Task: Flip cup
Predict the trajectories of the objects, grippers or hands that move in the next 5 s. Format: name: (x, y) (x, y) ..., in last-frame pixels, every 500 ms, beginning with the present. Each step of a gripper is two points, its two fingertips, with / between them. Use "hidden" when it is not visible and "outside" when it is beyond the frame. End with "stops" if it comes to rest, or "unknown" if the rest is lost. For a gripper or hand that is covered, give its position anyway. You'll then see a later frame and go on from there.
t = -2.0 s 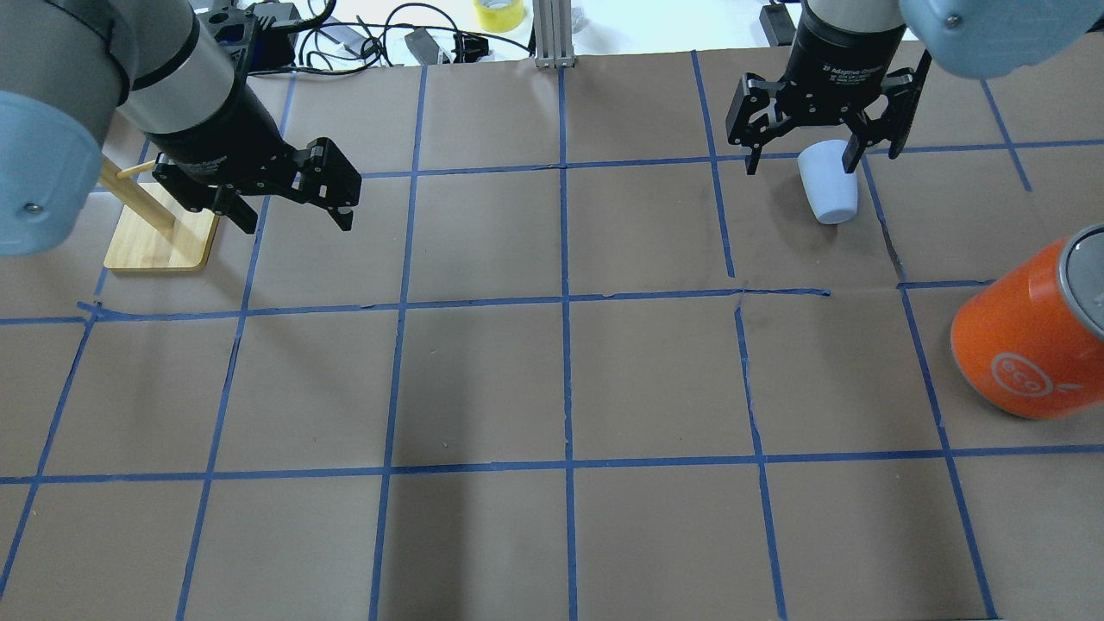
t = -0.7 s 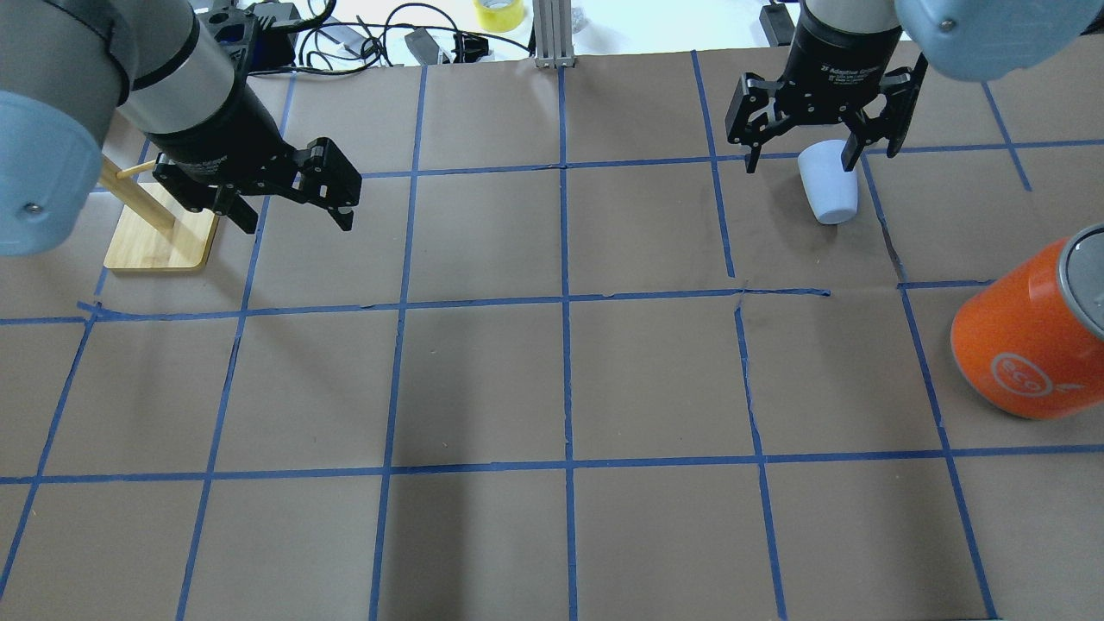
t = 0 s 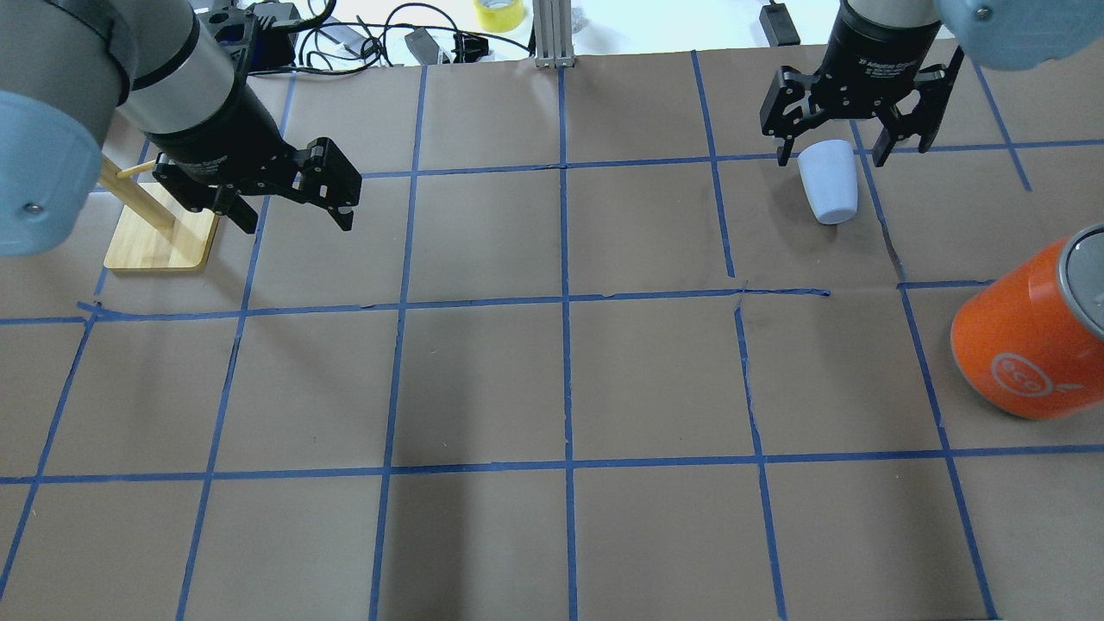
pale blue cup: (830, 181) (830, 181) (830, 182) (831, 183) (831, 184) (801, 175) (741, 159) hidden (538, 205) (531, 220) (519, 242)
robot's right gripper: (786, 159)/(874, 159) (814, 120)/(888, 108) (797, 137)/(857, 121) (804, 166)/(861, 159) (801, 178)/(857, 172) (802, 161)/(850, 157) (725, 141)/(772, 125) (608, 168)/(645, 136) (548, 204)/(559, 157) (517, 245)/(510, 199) (501, 264)/(492, 218)

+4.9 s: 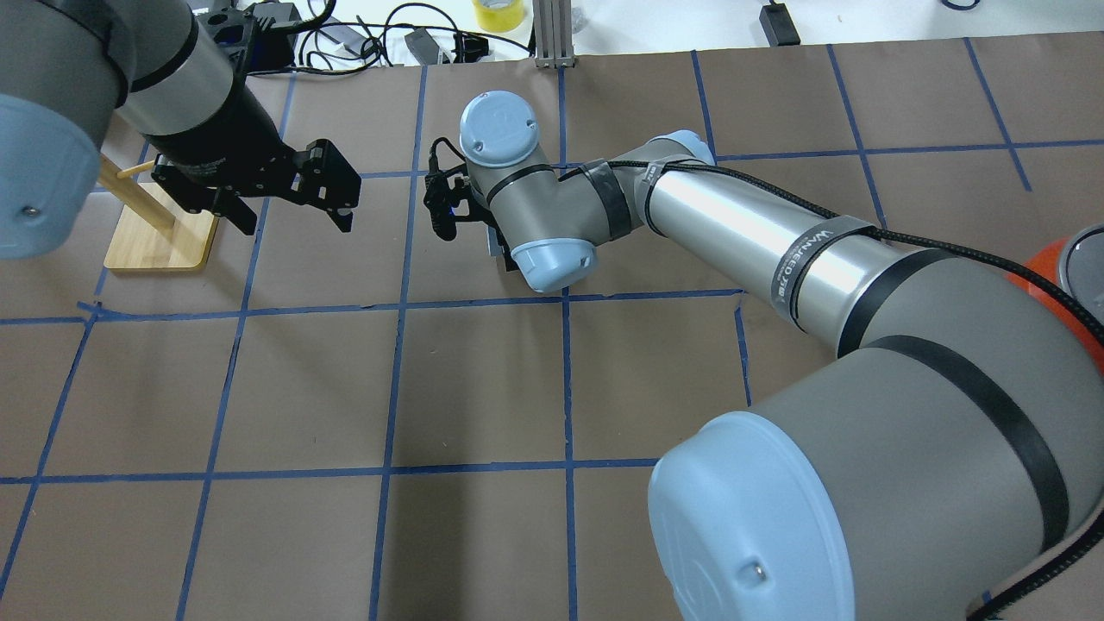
pale blue cup: (521, 240) (509, 251) (506, 259) (509, 262) (509, 262) (509, 262) (509, 262) (509, 262) (520, 258) (536, 252) (537, 237)
robot's left gripper: (256, 228)/(344, 224) (251, 225)/(339, 220) (219, 211)/(307, 205) (202, 198)/(290, 196) (239, 193)/(311, 174) (248, 209)/(307, 188) (328, 232)/(370, 207) (400, 236)/(428, 207) (466, 245)/(489, 216) (506, 244)/(519, 223) (525, 211)/(526, 209)
robot's right gripper: (505, 261)/(496, 215) (492, 274)/(483, 228) (495, 287)/(487, 242) (498, 296)/(490, 242) (495, 270)/(489, 213) (532, 225)/(543, 165) (671, 168)/(719, 126) (758, 162)/(832, 135) (774, 176)/(861, 162) (779, 169)/(867, 158) (782, 170)/(871, 161)

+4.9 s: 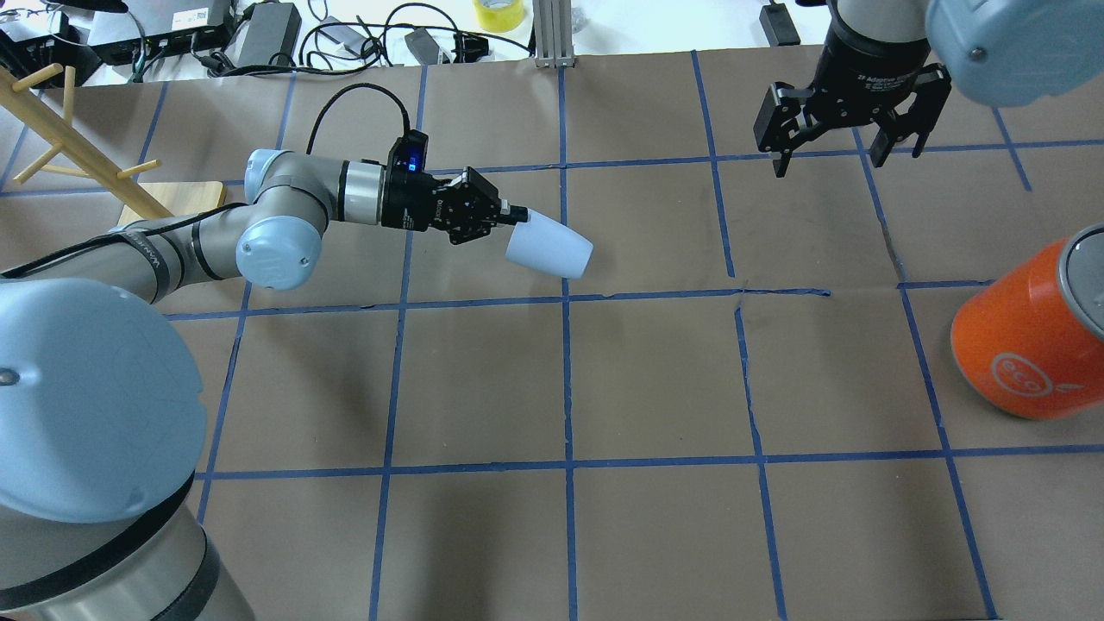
pale blue cup: (549, 247) (482, 189) (422, 156) (377, 173) (332, 191) (323, 201) stops
robot's left gripper: (526, 215)/(526, 213) (495, 154)/(496, 152) (414, 121)/(416, 120) (345, 155)/(348, 156) (341, 177)/(343, 178) (325, 172)/(354, 186) (308, 147)/(366, 174) (284, 153)/(358, 182) (279, 192)/(365, 211) (220, 186)/(312, 196) (204, 196)/(299, 193)

